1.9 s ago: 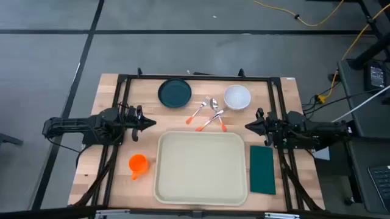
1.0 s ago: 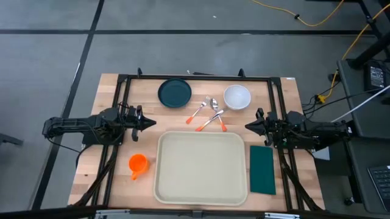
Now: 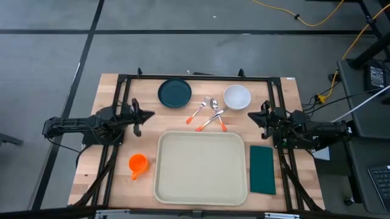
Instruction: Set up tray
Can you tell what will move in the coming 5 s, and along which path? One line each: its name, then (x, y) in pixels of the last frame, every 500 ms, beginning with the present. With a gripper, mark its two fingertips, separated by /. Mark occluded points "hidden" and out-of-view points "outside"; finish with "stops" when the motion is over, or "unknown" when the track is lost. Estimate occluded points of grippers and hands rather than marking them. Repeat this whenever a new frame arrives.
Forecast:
robot's left gripper: (155, 113)/(155, 113) (139, 88)/(139, 88) (131, 72)/(131, 72) (164, 109)/(164, 109) (154, 146)/(154, 147) (141, 149)/(142, 156) (135, 150)/(137, 158) (132, 153)/(136, 160) (131, 153)/(135, 160) (133, 157)/(134, 159) (137, 157)/(137, 157)
robot's right gripper: (248, 114)/(248, 113) (262, 98)/(262, 97) (261, 87)/(261, 87) (241, 84)/(241, 83) (246, 115)/(246, 114) (240, 111)/(241, 110) (238, 111)/(238, 110) (235, 113)/(236, 112) (231, 116)/(231, 115) stops

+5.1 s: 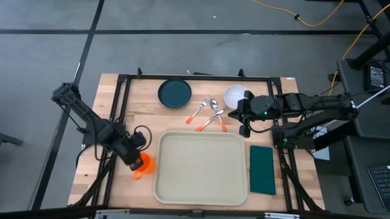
orange cup: (144, 165) (153, 156) (161, 148) (170, 141) stops
robot's left gripper: (141, 155)/(141, 155) (159, 139)/(159, 139) (168, 133)/(168, 133) (172, 132)/(172, 132) (170, 131)/(170, 131) (169, 130)/(170, 133) (177, 102)/(178, 108) (178, 100)/(177, 108) (184, 101)/(184, 109) (180, 101)/(181, 108) (177, 104)/(177, 105)

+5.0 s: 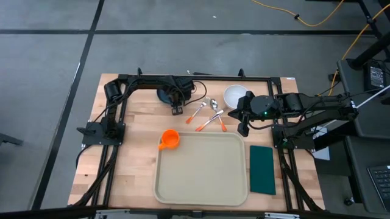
dark teal plate: (173, 91) (177, 89) (179, 122) (181, 156) (181, 173) (181, 176) (178, 178) stops
robot's left gripper: (177, 104)/(177, 105) (178, 103)/(178, 103) (177, 144)/(177, 144) (177, 181)/(177, 181) (171, 190)/(171, 190) (170, 191)/(170, 192) (172, 191)/(169, 197) (179, 154)/(175, 162) (177, 107)/(180, 116) (164, 88)/(168, 98) (162, 87)/(166, 97)
robot's right gripper: (228, 115)/(228, 114) (229, 116)/(230, 115) (233, 117)/(234, 116) (233, 117)/(233, 117) (233, 117)/(233, 117) (233, 118)/(233, 117) (233, 119)/(234, 118) (238, 107)/(240, 106) (232, 105)/(237, 96) (226, 108)/(232, 100) (227, 105)/(229, 103)

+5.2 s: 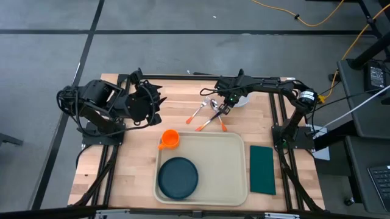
white bowl: (237, 96) (241, 96) (228, 117) (215, 139) (194, 156) (184, 164) (186, 166) (191, 165) (193, 158) (192, 155) (192, 152)
robot's left gripper: (162, 87)/(166, 97) (160, 83)/(165, 92) (156, 76)/(161, 85) (140, 60)/(148, 68) (134, 56)/(141, 64) (134, 58)/(141, 66) (138, 61)/(145, 70) (153, 108)/(152, 118) (171, 142)/(167, 150) (182, 155)/(178, 164) (180, 162)/(180, 162)
robot's right gripper: (229, 105)/(229, 104) (230, 106)/(230, 106) (237, 112)/(237, 111) (224, 150)/(224, 150) (191, 180)/(191, 179) (185, 178)/(185, 177) (188, 186)/(188, 185) (198, 181)/(198, 181) (197, 175)/(197, 175) (195, 172)/(195, 172) (195, 171)/(195, 170)

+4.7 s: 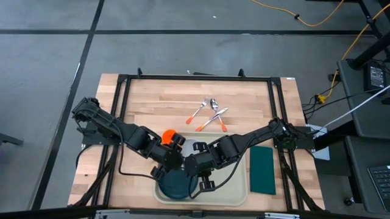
white bowl: (192, 155) (192, 150) (190, 148) (185, 161) (179, 172) (178, 175) (177, 175) (176, 177) stops
robot's left gripper: (183, 158)/(179, 164) (180, 162)/(180, 162) (180, 163)/(180, 163) (176, 175)/(176, 175) (170, 187)/(170, 187) (171, 189)/(171, 189) (172, 188)/(171, 190) (179, 182)/(174, 192) (181, 143)/(180, 154) (152, 83)/(156, 93) (138, 66)/(142, 76)
robot's right gripper: (195, 172)/(195, 172) (195, 171)/(195, 169) (200, 164)/(200, 160) (210, 150)/(212, 143) (213, 137)/(215, 131) (220, 127)/(222, 120) (221, 131)/(223, 124) (221, 131)/(222, 124) (218, 110)/(221, 104) (211, 106)/(218, 102) (231, 122)/(238, 117)

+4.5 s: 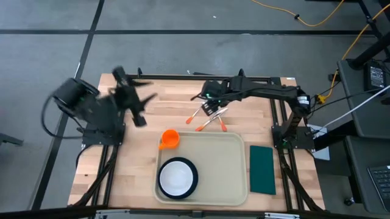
green napkin: (262, 170) (262, 170) (262, 170) (262, 170) (262, 170) (262, 170) (262, 170) (259, 172) (261, 153) (251, 129) (235, 120)
robot's left gripper: (152, 83)/(156, 93) (138, 66)/(142, 76) (136, 58)/(141, 67) (138, 61)/(143, 69) (142, 64)/(146, 72) stops
robot's right gripper: (211, 106)/(218, 102) (231, 122)/(238, 117) (255, 147)/(264, 143) (266, 157)/(275, 157) (269, 155)/(278, 156) (266, 154)/(275, 155) (267, 154)/(270, 154) (260, 155)/(261, 155) (265, 143)/(265, 143) (256, 120)/(257, 120) (235, 112)/(236, 111)

